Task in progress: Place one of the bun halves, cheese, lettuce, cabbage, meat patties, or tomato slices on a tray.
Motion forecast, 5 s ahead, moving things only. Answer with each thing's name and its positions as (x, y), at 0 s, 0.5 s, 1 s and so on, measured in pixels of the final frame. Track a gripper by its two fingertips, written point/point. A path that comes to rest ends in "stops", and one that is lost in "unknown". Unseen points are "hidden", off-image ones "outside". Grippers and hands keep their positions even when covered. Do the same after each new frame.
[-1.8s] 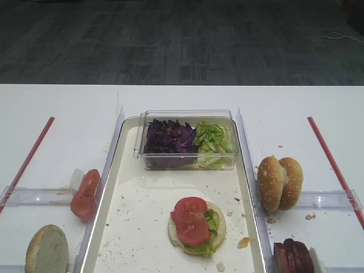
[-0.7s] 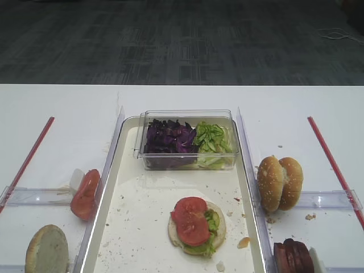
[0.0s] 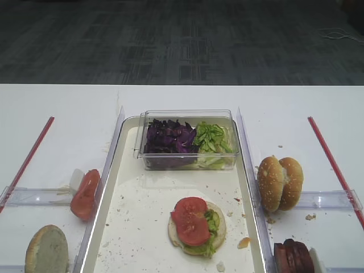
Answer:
robot's right gripper: outside outside (342, 247)/outside (270, 247)/(319, 245) (247, 259)/(289, 255) (257, 259)/(288, 256) (260, 266)/(291, 261) (266, 265)/(287, 262) (278, 265)/(287, 263) (278, 263)/(287, 262) (280, 263)/(289, 261)

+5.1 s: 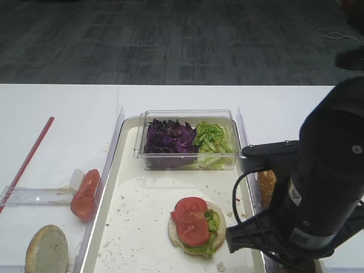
round dark red meat patty: (282, 261) (283, 261) (284, 260) (284, 248) (288, 232) (309, 216) (293, 198) (221, 184) (194, 182) (190, 207) (195, 217)
robot's right gripper: (280, 261)/(289, 259) (281, 259)/(289, 257) (280, 257)/(289, 255) (284, 249)/(293, 247) (283, 228)/(292, 226) (313, 205)/(322, 204) (300, 201)/(308, 200) (205, 161)/(212, 163) (194, 177)/(200, 178) (191, 202)/(196, 204) (181, 206)/(208, 212)

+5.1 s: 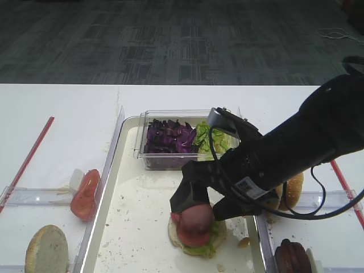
robot's right gripper: (178, 206)/(211, 213) (176, 206)/(211, 213) (173, 180)/(209, 188) (182, 150)/(221, 159) (206, 168)/(244, 165) (271, 195)/(303, 168) (293, 183)/(336, 166) (361, 177)/outside outside outside outside

